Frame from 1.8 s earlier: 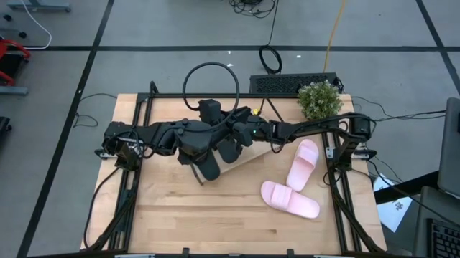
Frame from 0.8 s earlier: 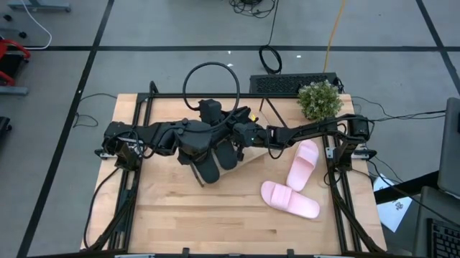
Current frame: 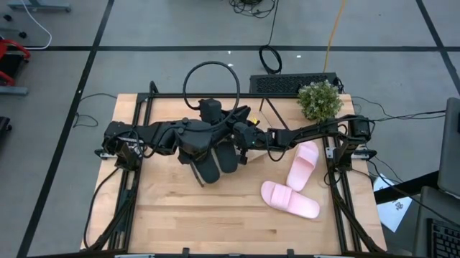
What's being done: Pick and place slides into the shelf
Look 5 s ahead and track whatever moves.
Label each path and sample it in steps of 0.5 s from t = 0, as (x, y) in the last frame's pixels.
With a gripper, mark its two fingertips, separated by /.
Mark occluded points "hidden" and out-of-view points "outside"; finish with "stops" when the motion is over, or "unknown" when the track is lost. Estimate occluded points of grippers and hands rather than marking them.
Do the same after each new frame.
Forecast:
robot's right gripper: (230, 142)/(230, 142) (228, 143)/(228, 143) (228, 144)/(228, 144) (226, 143)/(226, 143) (227, 144)/(227, 144) (228, 146)/(228, 146) (229, 147)/(229, 146) (230, 150)/(230, 145) (229, 152)/(230, 144) stops

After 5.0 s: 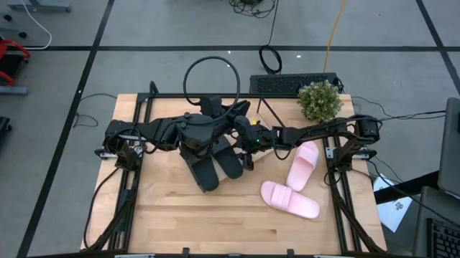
robot's left gripper: (248, 100)/(250, 101) (248, 100)/(250, 101) (248, 100)/(250, 101) (248, 100)/(250, 101) (256, 110)/(258, 111) (263, 119)/(265, 120) stops
robot's right gripper: (231, 156)/(231, 148) (231, 158)/(231, 150) (244, 156)/(242, 147) (280, 180)/(275, 171) (307, 203)/(299, 196) (297, 200)/(291, 193) (290, 194)/(287, 189) (286, 192)/(286, 191) (291, 197)/(287, 191) (284, 195)/(281, 189) (283, 191)/(282, 191)

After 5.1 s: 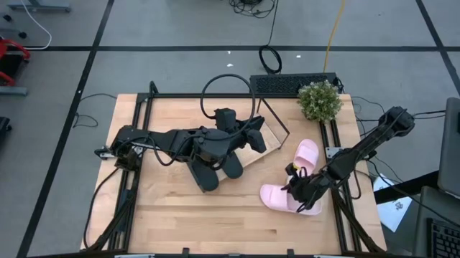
pink slide: (290, 199) (280, 180) (259, 154) (251, 149) (243, 143) (239, 141) stops
robot's right gripper: (283, 191)/(283, 191) (274, 166)/(274, 166) (259, 137)/(259, 137) (249, 127)/(249, 127) (244, 125)/(244, 125) (242, 127)/(242, 126) (244, 126)/(244, 125) (242, 128)/(243, 127) stops

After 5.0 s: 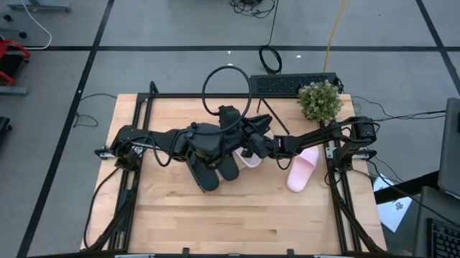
black slide: (199, 165) (196, 169) (195, 171) (195, 171) (195, 171) (195, 171) (200, 170) (217, 168) (221, 169) (226, 169) (226, 169)
black slide: (219, 156) (216, 159) (216, 161) (216, 161) (216, 161) (216, 161) (220, 160) (236, 158) (240, 157) (244, 157) (244, 157)
pink slide: (239, 143) (236, 146) (236, 148) (235, 149) (235, 149) (235, 149) (239, 148) (256, 145) (259, 144) (263, 143) (264, 143)
wooden shelf with black frame: (231, 146) (229, 149) (228, 150) (228, 150) (228, 150) (228, 150) (232, 150) (249, 147) (253, 146) (256, 146) (257, 145)
robot's left gripper: (270, 114)/(272, 116) (270, 114)/(272, 115) (270, 114)/(272, 115) (270, 114)/(272, 115) (270, 114)/(272, 115) (270, 113)/(272, 115) (270, 113)/(272, 114) (270, 113)/(272, 114) (270, 112)/(272, 114) (271, 118)/(273, 120) (271, 123)/(273, 125)
robot's right gripper: (242, 129)/(242, 129) (238, 133)/(238, 132) (236, 137)/(237, 133) (235, 141)/(237, 135) (234, 143)/(237, 135) (234, 142)/(238, 130) (257, 147)/(259, 133) (299, 156)/(301, 142) (287, 165)/(287, 152) (283, 171)/(281, 158) (280, 185)/(275, 171)

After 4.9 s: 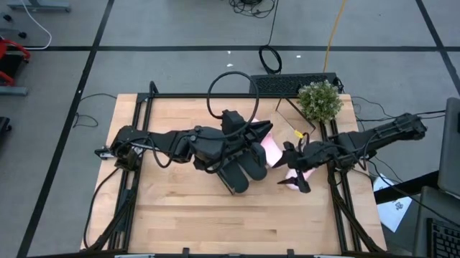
robot's left gripper: (271, 122)/(273, 124) (270, 133)/(272, 135) (270, 135)/(272, 138) (270, 135)/(272, 138) (269, 137)/(271, 139) (269, 142)/(270, 145) stops
robot's right gripper: (278, 183)/(273, 169) (308, 188)/(302, 174) (312, 175)/(312, 162) (309, 167)/(313, 155) (309, 165)/(313, 154) (305, 168)/(309, 157) (308, 169)/(312, 160) (309, 166)/(311, 159) (309, 163)/(310, 158) (309, 164)/(310, 159) (309, 167)/(311, 159)

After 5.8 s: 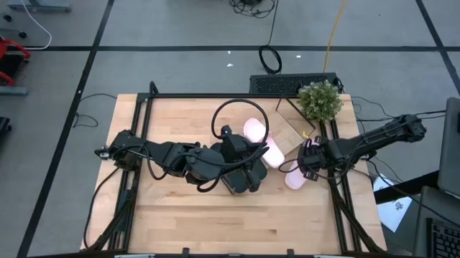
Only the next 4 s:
pink slide: (304, 163) (305, 162) (307, 163) (306, 165) (303, 165) (300, 165) (294, 154) (287, 141) (281, 128)
robot's right gripper: (309, 160)/(311, 154) (310, 160)/(312, 154) (315, 159)/(315, 159) (312, 166)/(312, 166) (311, 175)/(311, 175) (302, 163)/(302, 163) (290, 136)/(290, 136) (283, 127)/(283, 127) (282, 116)/(282, 116)

